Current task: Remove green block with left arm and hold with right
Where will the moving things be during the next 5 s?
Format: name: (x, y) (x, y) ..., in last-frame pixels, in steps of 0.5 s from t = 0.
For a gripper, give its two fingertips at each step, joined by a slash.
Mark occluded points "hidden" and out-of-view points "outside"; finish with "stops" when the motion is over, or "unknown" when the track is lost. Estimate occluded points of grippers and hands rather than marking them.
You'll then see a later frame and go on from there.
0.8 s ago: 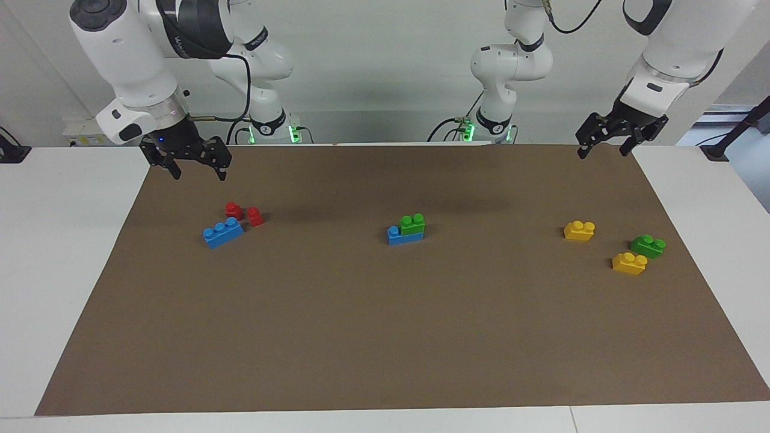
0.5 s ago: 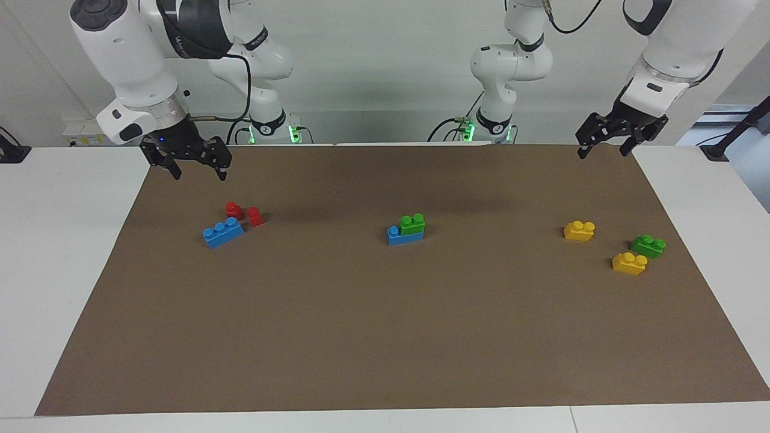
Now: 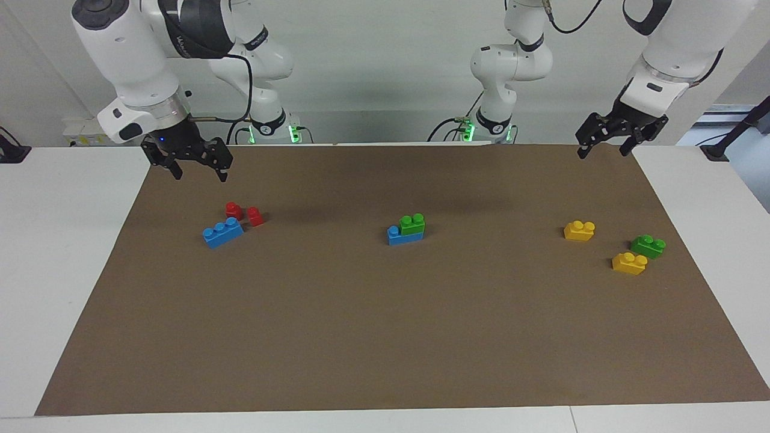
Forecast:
green block: (413, 224) (413, 224) (413, 224) (413, 224) (413, 224) (413, 224) (412, 224) (411, 225) (417, 221) (446, 205) (484, 195)
long blue block: (405, 236) (405, 236) (405, 236) (405, 236) (405, 236) (405, 236) (405, 236) (405, 236) (404, 236) (397, 238) (373, 240)
robot's left gripper: (584, 156)/(623, 153) (584, 156)/(623, 153) (549, 163)/(579, 148) (492, 179)/(499, 155) (452, 200)/(447, 174) (427, 222)/(419, 197) (423, 230)/(414, 205) (419, 236)/(410, 211) (413, 233)/(410, 224) (427, 220)/(424, 211) (511, 200)/(509, 190)
robot's right gripper: (181, 177)/(223, 179) (256, 185)/(278, 203) (332, 198)/(338, 226) (373, 209)/(379, 235) (386, 215)/(393, 240) (391, 223)/(397, 247) (395, 234)/(397, 243) (394, 235)/(396, 244) (394, 235)/(396, 244) (395, 236)/(397, 245) (341, 242)/(344, 251)

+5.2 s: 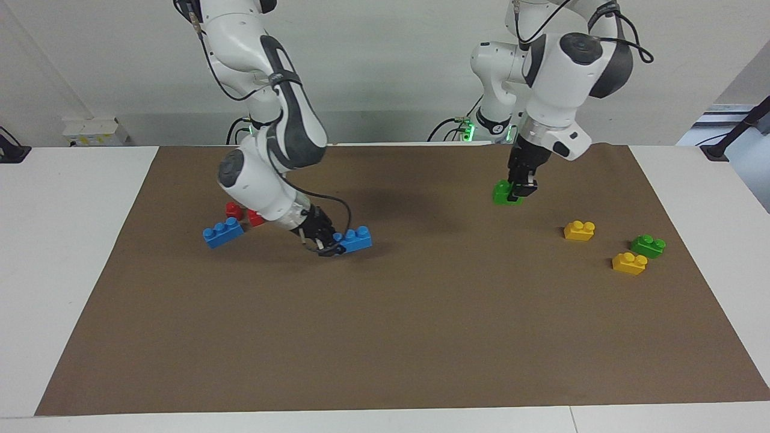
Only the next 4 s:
green block: (508, 194) (570, 237) (574, 270) stops
long blue block: (353, 241) (257, 248) stops
robot's left gripper: (549, 206)/(546, 196) (579, 245)/(577, 235) (578, 279)/(578, 269) (578, 287)/(579, 272) (585, 287)/(591, 262) (596, 237)/(614, 218) (590, 178)/(623, 172) (589, 167)/(628, 164) (591, 168)/(630, 166)
robot's right gripper: (285, 245)/(287, 255) (239, 250)/(238, 260) (246, 252)/(246, 262) (248, 249)/(248, 264) (240, 223)/(247, 248) (193, 187)/(225, 195) (166, 153)/(208, 153) (168, 161)/(210, 162) (163, 163)/(206, 164)

